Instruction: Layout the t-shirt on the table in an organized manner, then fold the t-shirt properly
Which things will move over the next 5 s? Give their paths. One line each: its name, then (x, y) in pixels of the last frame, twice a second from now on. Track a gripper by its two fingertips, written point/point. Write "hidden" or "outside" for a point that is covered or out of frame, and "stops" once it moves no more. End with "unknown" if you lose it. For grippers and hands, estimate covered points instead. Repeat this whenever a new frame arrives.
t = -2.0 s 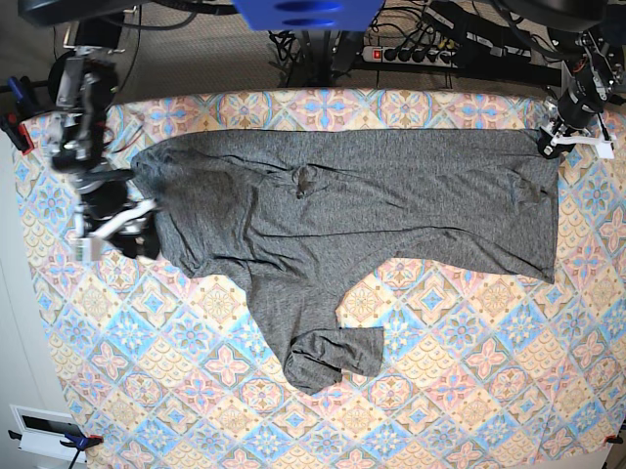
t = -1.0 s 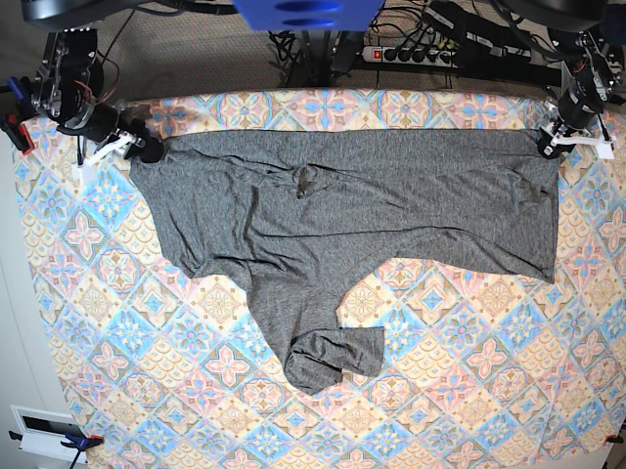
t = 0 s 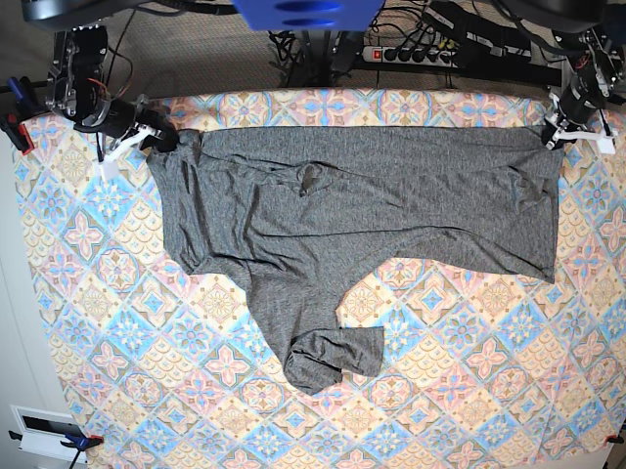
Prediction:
grey long-sleeve t-shirt: (345, 214) (347, 210) (344, 201) (344, 201) (354, 196) stops
robot's left gripper: (530, 124)/(529, 125) (535, 106)/(534, 108) (548, 105)/(547, 107) (548, 105)/(547, 107) (574, 83)/(566, 99) (573, 82)/(566, 99) (576, 77)/(563, 105) (562, 85)/(554, 112) (579, 87)/(578, 93) (621, 109)/(621, 114) (607, 155)/(605, 161)
robot's right gripper: (177, 137)/(176, 136) (171, 131)/(170, 131) (146, 132)/(145, 132) (146, 130)/(145, 129) (126, 136)/(113, 129) (106, 153)/(93, 146) (107, 153)/(93, 146) (124, 152)/(111, 145) (123, 168)/(107, 162) (121, 176)/(105, 172) (230, 245)/(214, 252)

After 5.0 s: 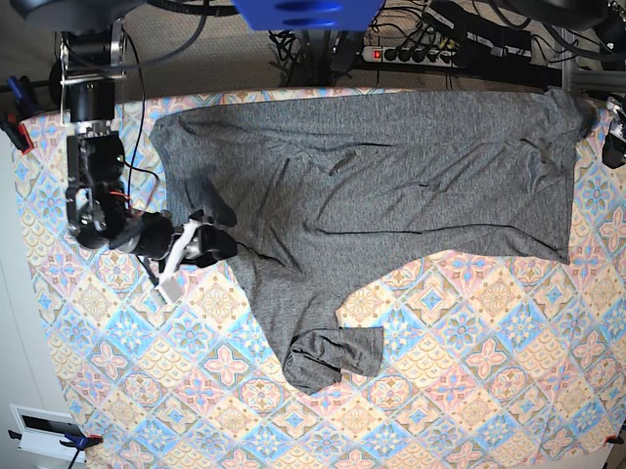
robot's left gripper: (607, 155)/(605, 161) (602, 141)/(596, 162) (592, 134)/(587, 155) (593, 135)/(588, 156) (592, 136)/(587, 157) (587, 214)/(584, 237) (575, 232)/(567, 244) (598, 200)/(588, 218) (568, 210)/(557, 228) (547, 228)/(537, 245) (545, 236)/(538, 249)
robot's right gripper: (230, 245)/(214, 252) (218, 237)/(198, 251) (215, 231)/(195, 243) (242, 233)/(222, 245) (241, 248)/(232, 253) (238, 251)/(237, 251) stops

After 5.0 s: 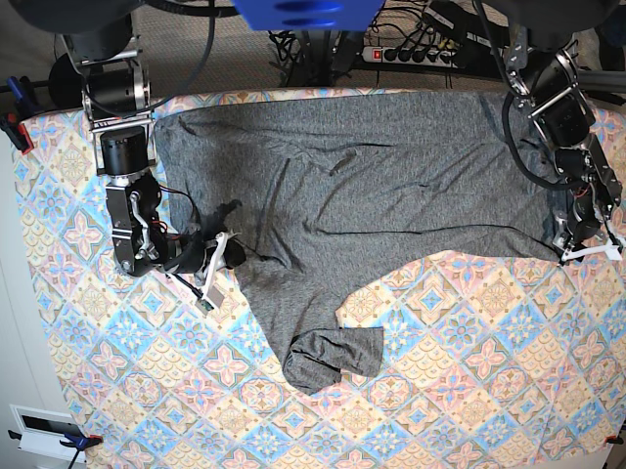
robot's left gripper: (545, 236)/(538, 249) (540, 244)/(539, 245) (546, 259)/(545, 260) (569, 251)/(569, 252) (572, 243)/(572, 244) (609, 209)/(608, 210) (621, 177)/(621, 178) (585, 157)/(578, 166) (582, 206)/(577, 216) (550, 211)/(543, 222) (549, 202)/(543, 213)
robot's right gripper: (238, 251)/(238, 252) (239, 254)/(238, 254) (227, 265)/(226, 266) (228, 271)/(228, 271) (235, 278)/(234, 279) (209, 250)/(208, 251) (206, 240)/(205, 240) (209, 241)/(202, 243) stops

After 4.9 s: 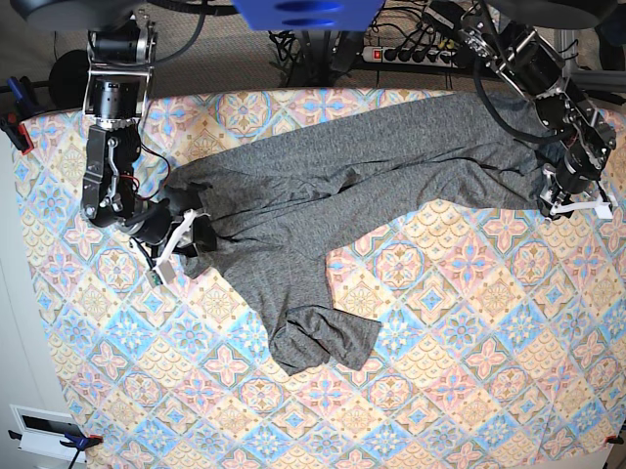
robot's left gripper: (550, 202)/(544, 213) (528, 212)/(527, 212) (553, 190)/(553, 191) (577, 163)/(577, 164) (580, 154)/(574, 167) (580, 150)/(572, 166) (577, 144)/(569, 160) (571, 139)/(563, 155) stops
robot's right gripper: (213, 241)/(202, 245) (214, 241)/(202, 245) (213, 241)/(202, 244) (213, 241)/(202, 244) (213, 240)/(202, 244) (177, 246)/(156, 249) (212, 298)/(193, 301) (232, 288)/(214, 289) (247, 292)/(229, 293) (307, 279)/(288, 286) (302, 293)/(287, 299)

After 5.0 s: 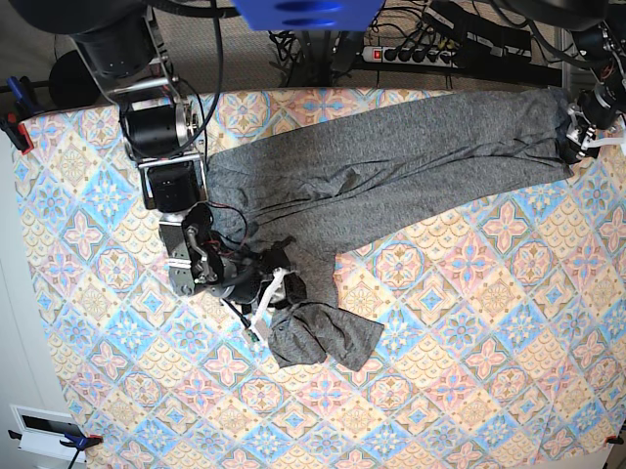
grey long-sleeve t-shirt: (361, 191) (360, 191) (360, 190) (359, 187) (358, 183) stops
robot's right gripper: (302, 293)/(287, 299) (289, 301)/(289, 301) (276, 277)/(276, 277) (264, 247)/(264, 247) (280, 202)/(280, 202) (325, 144)/(325, 144) (333, 138)/(332, 141) (301, 216)/(282, 235) (284, 238)/(267, 239) (286, 244)/(269, 243) (288, 268)/(270, 266)

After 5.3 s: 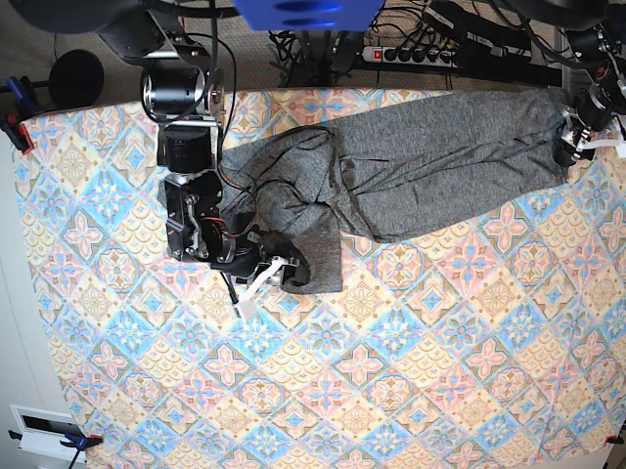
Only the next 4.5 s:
robot's left gripper: (562, 142)/(556, 159) (562, 142)/(556, 159) (564, 141)/(556, 157) (564, 144)/(556, 161) (561, 145)/(553, 161) (559, 145)/(552, 162) (558, 145)/(550, 162) (553, 144)/(546, 161) (547, 147)/(541, 164) (543, 145)/(536, 162)
robot's right gripper: (306, 265)/(289, 264) (307, 257)/(306, 257) (297, 264)/(296, 264) (381, 179)/(381, 180) (494, 158)/(493, 159) (537, 197)/(536, 198) (544, 127)/(544, 127) (545, 171)/(545, 172) (541, 182)/(540, 184) (560, 163)/(546, 194)

